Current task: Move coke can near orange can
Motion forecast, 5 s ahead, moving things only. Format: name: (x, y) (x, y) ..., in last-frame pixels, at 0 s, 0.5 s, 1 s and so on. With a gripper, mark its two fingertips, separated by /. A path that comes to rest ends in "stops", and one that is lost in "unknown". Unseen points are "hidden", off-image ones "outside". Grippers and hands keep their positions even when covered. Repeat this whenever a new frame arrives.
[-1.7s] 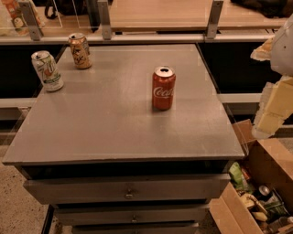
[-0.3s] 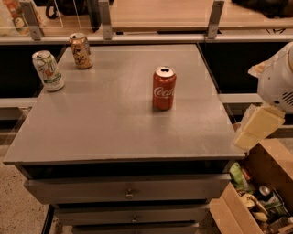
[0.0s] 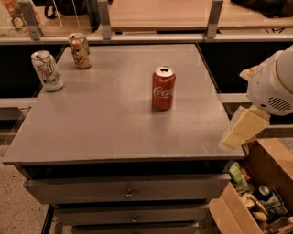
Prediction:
red Coca-Cola can: (163, 88) (163, 88) (163, 88) (163, 88) (163, 88) (163, 88) (163, 89) (161, 90) (157, 91) (161, 79) (168, 61)
robot gripper with tan fingers: (222, 146)/(240, 75) (219, 146)/(237, 75) (205, 135)/(223, 68) (187, 119)/(204, 59) (168, 103)/(185, 49) (155, 100)/(171, 51) (148, 100)/(162, 59) (145, 99)/(155, 66) (144, 95)/(150, 73) (149, 80)/(153, 60) (155, 61)/(160, 40)

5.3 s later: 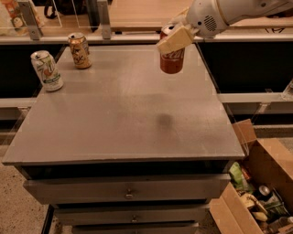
red Coca-Cola can: (172, 49) (167, 46) (161, 42) (134, 34) (109, 25) (107, 31) (104, 36) (104, 39) (103, 42) (102, 46) (101, 50)
robot gripper with tan fingers: (158, 48)/(165, 27) (153, 45)/(160, 24) (147, 42)/(154, 21) (121, 32)/(127, 13) (93, 23)/(101, 5) (90, 28)/(98, 11) (87, 34)/(95, 17) (87, 37)/(94, 20) (87, 40)/(94, 24) (86, 44)/(93, 29) (85, 47)/(92, 33)

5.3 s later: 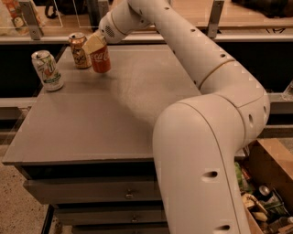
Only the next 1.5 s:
robot gripper with tan fingers: (84, 49)/(91, 36) (81, 53)/(92, 35) (78, 56)/(93, 34) (76, 58)/(93, 33)

